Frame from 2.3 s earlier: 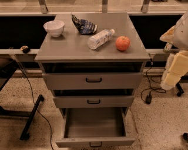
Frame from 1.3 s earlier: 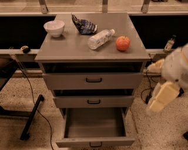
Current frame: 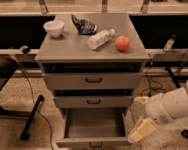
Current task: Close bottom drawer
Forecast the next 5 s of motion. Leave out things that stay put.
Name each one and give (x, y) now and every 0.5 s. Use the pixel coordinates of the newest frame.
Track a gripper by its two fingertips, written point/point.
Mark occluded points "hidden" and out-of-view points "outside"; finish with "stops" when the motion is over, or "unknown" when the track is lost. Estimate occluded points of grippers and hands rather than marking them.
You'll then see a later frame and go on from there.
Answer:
white robot gripper with yellow fingers: (135, 99)/(130, 140) (133, 98)/(126, 138) (127, 101)/(120, 139) (121, 105)/(113, 140) (114, 109)/(106, 142) (113, 111)/(108, 143) (111, 116)/(107, 147) (109, 122)/(107, 149) (110, 128)/(109, 149) (110, 133)/(110, 149) (109, 137)/(109, 149)

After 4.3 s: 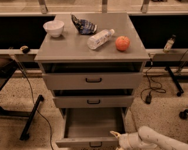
white robot gripper with yellow fingers: (110, 132)/(110, 149) (109, 136)/(110, 149) (108, 140)/(109, 149) (108, 145)/(108, 149) (108, 147)/(108, 149) (108, 147)/(108, 149) (109, 147)/(109, 149) stops

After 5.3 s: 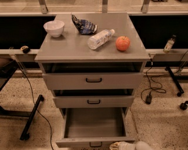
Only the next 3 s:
grey bottom drawer with black handle: (95, 128) (95, 127) (95, 124) (95, 120) (95, 117) (94, 114) (94, 112)
white robot gripper with yellow fingers: (110, 147)/(110, 149) (109, 144)/(109, 146) (108, 139)/(108, 141) (106, 133)/(106, 135) (103, 128)/(103, 129) (102, 123)/(102, 125) (102, 121)/(101, 122)

